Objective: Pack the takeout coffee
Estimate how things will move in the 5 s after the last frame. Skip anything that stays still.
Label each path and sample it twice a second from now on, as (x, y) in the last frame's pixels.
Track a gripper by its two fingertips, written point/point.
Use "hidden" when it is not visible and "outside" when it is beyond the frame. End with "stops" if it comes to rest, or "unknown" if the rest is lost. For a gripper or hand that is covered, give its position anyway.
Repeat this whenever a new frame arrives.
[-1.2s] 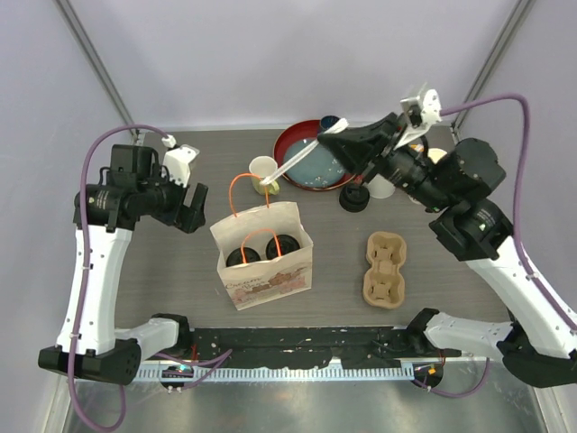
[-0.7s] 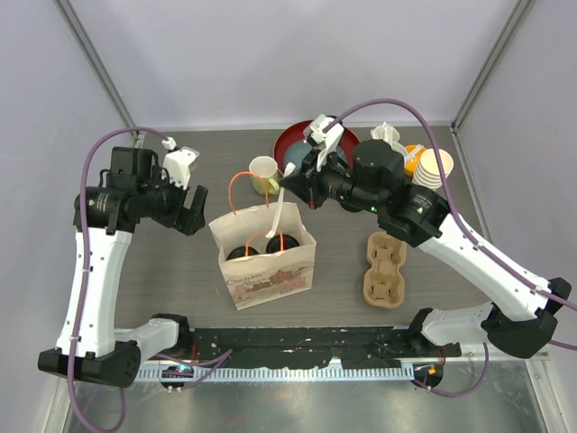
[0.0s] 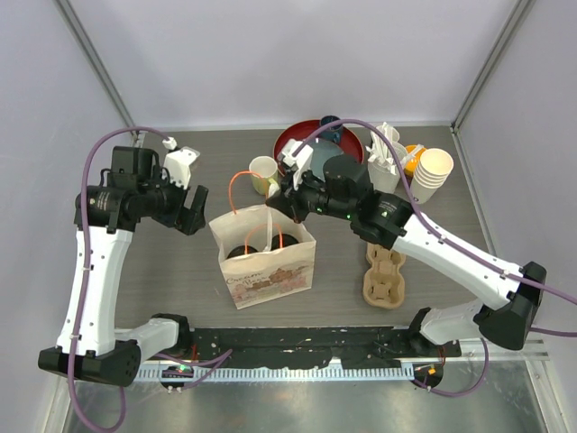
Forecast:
white wrapped straw: (270, 219) (264, 235) (264, 250) stops
white wrapped straw: (400, 162) (400, 162) (400, 162) (400, 162) (400, 162) (402, 160) (407, 151) (374, 115) (332, 146) (289, 195) (263, 225)
robot's right gripper: (268, 200)/(268, 200) (259, 216)/(268, 203) (286, 174)/(310, 154) (407, 134)/(426, 135) (412, 142)/(425, 145) (415, 146)/(415, 146) (429, 126)/(429, 126) (412, 90)/(412, 90) (300, 159)/(300, 159) (262, 196)/(262, 196) (258, 200)/(279, 174)

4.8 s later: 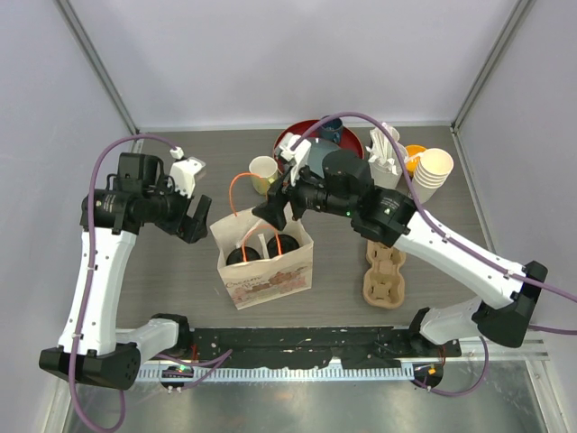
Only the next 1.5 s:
robot's left gripper: (181, 218)/(207, 232) (181, 218)/(207, 232) (174, 216)/(203, 226) (169, 218)/(201, 222)
robot's right gripper: (254, 210)/(270, 186) (298, 147)/(331, 127) (393, 167)/(428, 167) (393, 196)/(425, 199)

